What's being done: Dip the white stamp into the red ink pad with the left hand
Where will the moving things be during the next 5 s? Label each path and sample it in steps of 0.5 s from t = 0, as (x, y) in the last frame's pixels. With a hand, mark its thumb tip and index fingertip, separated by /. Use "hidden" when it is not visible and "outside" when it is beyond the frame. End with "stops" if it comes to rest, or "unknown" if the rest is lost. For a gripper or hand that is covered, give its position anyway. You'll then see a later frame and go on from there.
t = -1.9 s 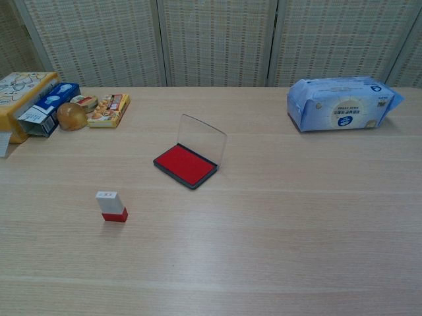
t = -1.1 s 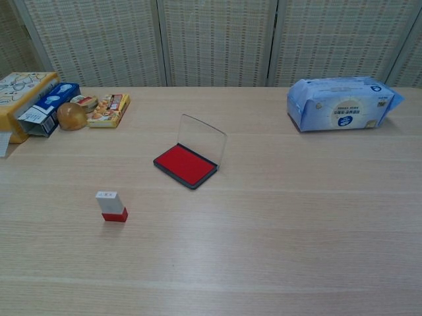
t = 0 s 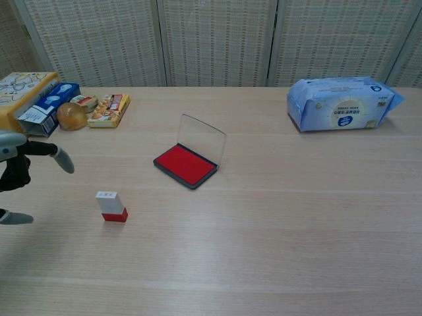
white stamp with red base: (112, 207) (112, 207) (112, 207) (112, 207) (112, 207) (114, 209) (114, 209) (114, 209) (125, 213) (131, 215) (130, 214)
left robot hand: (32, 219)/(72, 172) (64, 221)/(98, 181) (67, 228)/(100, 192) (66, 237)/(97, 201) (65, 244)/(96, 210) (62, 255)/(90, 222) (52, 250)/(77, 218) (55, 250)/(82, 218) (73, 266)/(102, 230) (89, 276)/(117, 237) (77, 253)/(102, 210)

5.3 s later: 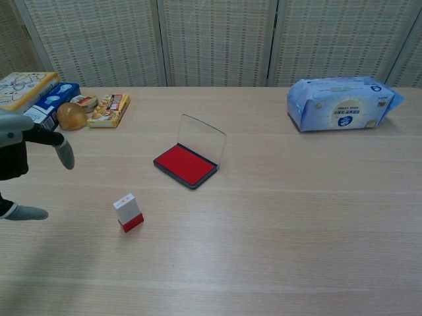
white stamp with red base: (129, 213) (129, 213) (129, 213) (129, 213) (129, 213) (129, 213) (125, 216) (126, 206) (127, 194) (147, 163) (170, 153)
left robot hand: (47, 215)/(71, 169) (69, 215)/(119, 166) (109, 220)/(158, 180) (112, 221)/(147, 192) (112, 221)/(141, 196) (114, 222)/(138, 200) (116, 224)/(134, 203) (118, 214)/(134, 193) (120, 201)/(135, 180) (141, 169)/(154, 149) (166, 158)/(179, 140)

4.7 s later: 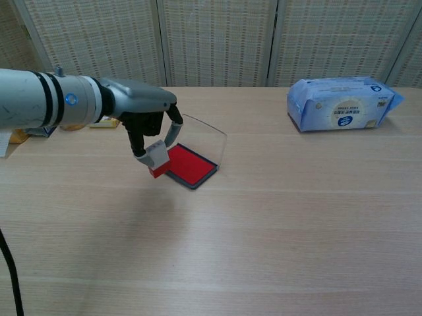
white stamp with red base: (158, 159) (178, 149) (185, 146) (187, 155) (189, 157) (175, 152) (133, 162) (124, 170) stops
left robot hand: (153, 165)/(166, 145) (175, 154)/(187, 137) (183, 149)/(194, 134) (186, 159)/(197, 144) (188, 161)/(199, 146) (174, 157)/(185, 141) (131, 169)/(141, 150) (122, 176)/(131, 157) (121, 180)/(129, 161) (121, 177)/(136, 145) (100, 162)/(129, 105)

